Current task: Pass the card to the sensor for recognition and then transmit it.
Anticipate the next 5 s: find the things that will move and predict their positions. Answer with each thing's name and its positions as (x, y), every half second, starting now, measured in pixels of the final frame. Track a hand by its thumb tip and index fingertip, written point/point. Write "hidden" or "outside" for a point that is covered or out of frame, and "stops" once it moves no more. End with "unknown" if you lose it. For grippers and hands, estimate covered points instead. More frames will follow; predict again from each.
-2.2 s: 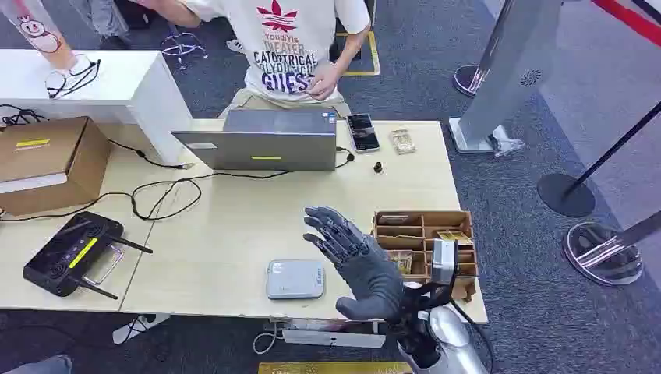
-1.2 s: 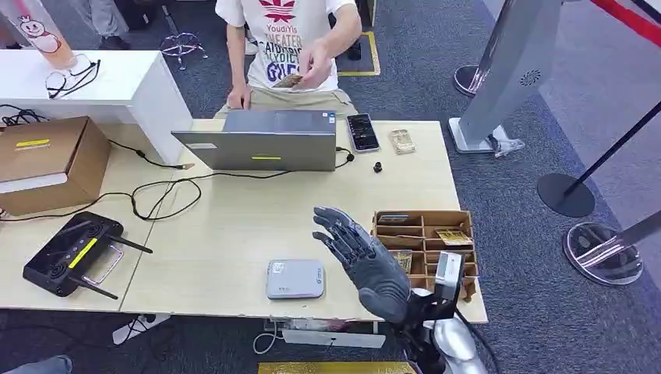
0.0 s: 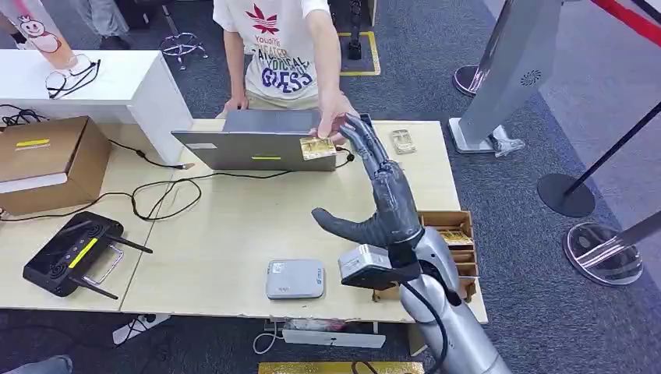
gold printed card: (318, 148) (323, 143) (322, 146) (319, 151) (318, 159) (320, 164) (319, 170) (314, 190) (298, 222) (282, 249) (280, 257)
robot hand: (314, 212)/(341, 127) (304, 197)/(323, 122) (305, 190)/(315, 121) (308, 180)/(309, 137) (314, 170)/(309, 160) (314, 168)/(310, 159) (314, 170)/(312, 159) (312, 179)/(311, 166) (293, 208)/(290, 196) (274, 236)/(271, 224) (272, 245)/(269, 233)
human hand on the right: (322, 135)/(337, 138) (325, 128)/(342, 133) (326, 130)/(341, 136) (324, 136)/(338, 140) (325, 142)/(339, 145) (326, 147)/(339, 155) (316, 154)/(331, 165) (288, 93)/(290, 91) (292, 81)/(290, 85) (318, 104)/(319, 112) (321, 103)/(322, 112)

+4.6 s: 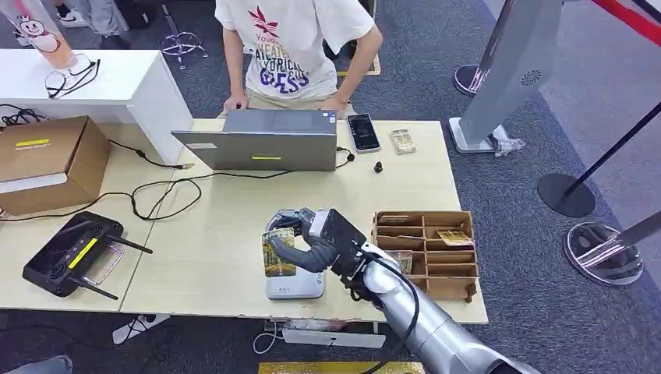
gold printed card: (280, 252) (280, 258) (285, 269) (289, 270) (294, 267) (300, 267) (304, 267) (304, 268) (309, 260) (315, 254) (315, 258)
robot hand: (272, 240)/(268, 227) (273, 246)/(270, 235) (278, 256)/(275, 246) (282, 257)/(280, 247) (288, 255)/(286, 244) (294, 256)/(292, 245) (297, 257)/(296, 246) (297, 257)/(296, 247) (304, 249)/(303, 239) (310, 242)/(309, 233) (311, 246)/(309, 237)
human hand on the left: (246, 103)/(239, 112) (251, 104)/(242, 113) (258, 104)/(250, 112) (260, 103)/(253, 112) (251, 92)/(245, 101) (226, 63)/(226, 74) (212, 45)/(215, 58) outside outside (250, 97)/(242, 105) (251, 97)/(242, 105)
human hand on the right: (321, 105)/(322, 113) (321, 102)/(322, 112) (326, 101)/(324, 109) (327, 100)/(325, 108) (326, 100)/(324, 108) (326, 99)/(324, 108) (324, 99)/(322, 108) (318, 99)/(317, 108) (320, 97)/(322, 107) (332, 97)/(337, 108) (350, 99)/(369, 112)

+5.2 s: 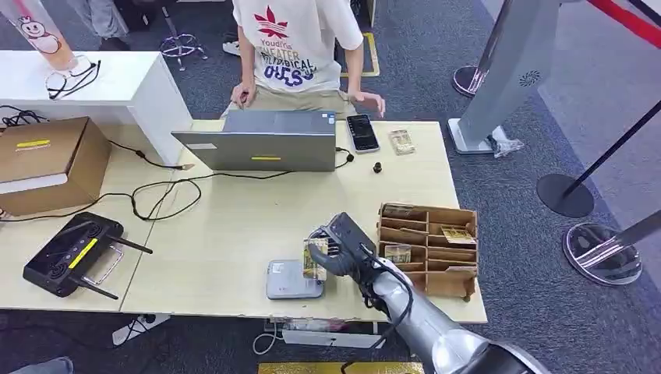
gold printed card: (315, 259) (312, 265) (310, 267) (307, 258) (301, 257) (289, 286) (282, 286) (286, 280) (288, 279) stops
robot hand: (311, 247)/(309, 238) (307, 252)/(306, 243) (305, 254)/(305, 244) (302, 245)/(302, 235) (295, 243)/(294, 233) (282, 273)/(279, 263) (275, 273)/(273, 263) (280, 267)/(279, 256) (282, 266)/(281, 255) stops
human hand on the right: (356, 99)/(380, 114) (340, 107)/(348, 119) (336, 110)/(340, 120) stops

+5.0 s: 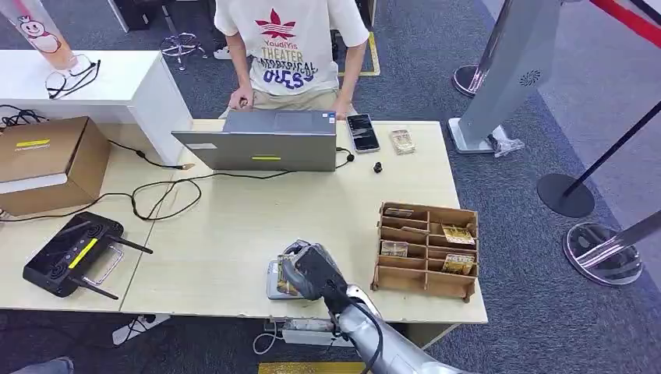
gold printed card: (290, 276) (290, 281) (290, 285) (286, 275) (292, 263) (295, 261) (294, 269) (294, 282) (295, 286) (283, 275) (283, 242)
robot hand: (285, 261)/(283, 252) (285, 267)/(283, 257) (284, 272)/(282, 262) (282, 261)/(280, 251) (287, 250)/(286, 241) (290, 249)/(289, 239) (289, 256)/(286, 246) (286, 268)/(284, 258) (287, 273)/(285, 262) (278, 262)/(277, 252) (281, 228)/(281, 217)
human hand on the right: (337, 110)/(340, 120) (337, 110)/(340, 120) (337, 110)/(340, 120) (337, 110)/(340, 120) (337, 110)/(340, 120) (337, 110)/(340, 120) (337, 110)/(340, 120) (337, 110)/(340, 120) (337, 110)/(340, 120) (335, 109)/(338, 119) (320, 94)/(319, 99)

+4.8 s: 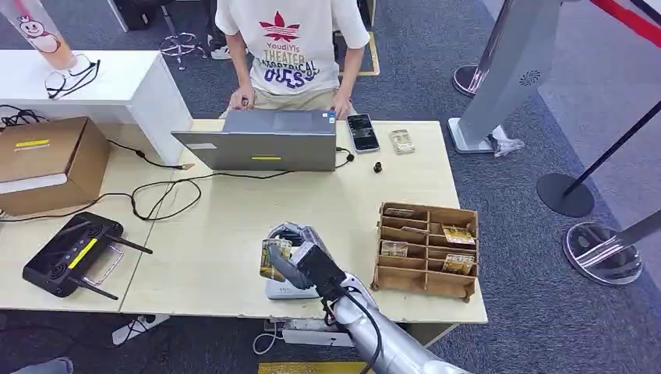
gold printed card: (275, 260) (295, 215) (312, 165) (324, 134) (338, 103) (378, 112) (402, 135) (404, 139) (407, 145) stops
robot hand: (272, 247)/(271, 236) (294, 199)/(295, 189) (306, 154)/(306, 144) (313, 126)/(312, 115) (299, 138)/(307, 98) (287, 155)/(313, 87) (318, 167)/(364, 94) (379, 188)/(415, 135) (402, 215)/(429, 171) (411, 233)/(426, 203) (416, 241)/(420, 226)
human hand on the left: (252, 99)/(242, 106) (252, 99)/(242, 106) (251, 100)/(242, 107) (250, 101)/(241, 108) (250, 101)/(241, 108) (250, 101)/(241, 108) (251, 100)/(241, 107) (252, 99)/(243, 106) (251, 100)/(242, 107) (268, 100)/(262, 109) (290, 101)/(287, 112)
human hand on the right: (332, 107)/(335, 118) (302, 74)/(296, 70) (304, 103)/(294, 103) (306, 120)/(301, 128) (327, 97)/(332, 104) (372, 107)/(380, 109) (397, 122)/(405, 124) (393, 131)/(403, 136) (396, 138)/(405, 145) stops

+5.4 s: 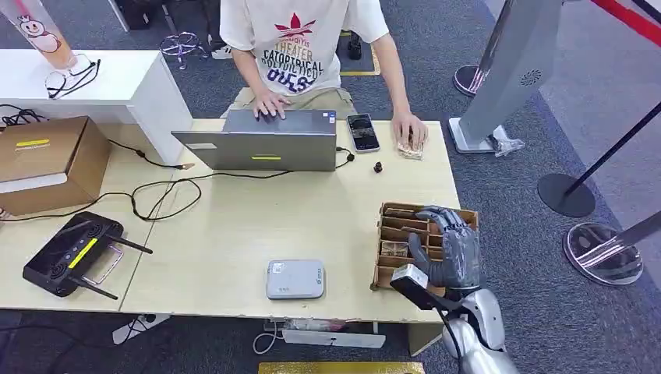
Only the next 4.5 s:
gold printed card: (410, 147) (411, 139) (399, 128) (393, 129) (390, 132) (389, 130) (390, 120) (392, 117) (400, 119) (407, 126)
gold printed card: hidden hidden hidden hidden hidden hidden hidden (423, 234) (421, 226) (425, 212)
robot hand: (412, 236)/(416, 215) (416, 238)/(419, 219) (417, 241)/(423, 220) (418, 237)/(420, 216) (419, 237)/(421, 219) (420, 238)/(421, 224) (422, 239)/(420, 230) (424, 238)/(422, 229) (427, 229)/(425, 220) (437, 206)/(434, 196)
human hand on the left: (287, 102)/(283, 117) (248, 96)/(238, 104) (248, 107)/(238, 116) stops
human hand on the right: (398, 136)/(406, 146) (399, 129)/(408, 139) (393, 120)/(402, 129) (389, 116)/(398, 130) (386, 121)/(398, 130) (384, 124)/(396, 128) (384, 121)/(393, 124) (386, 119)/(395, 121) (396, 116)/(402, 115) (405, 117)/(412, 119)

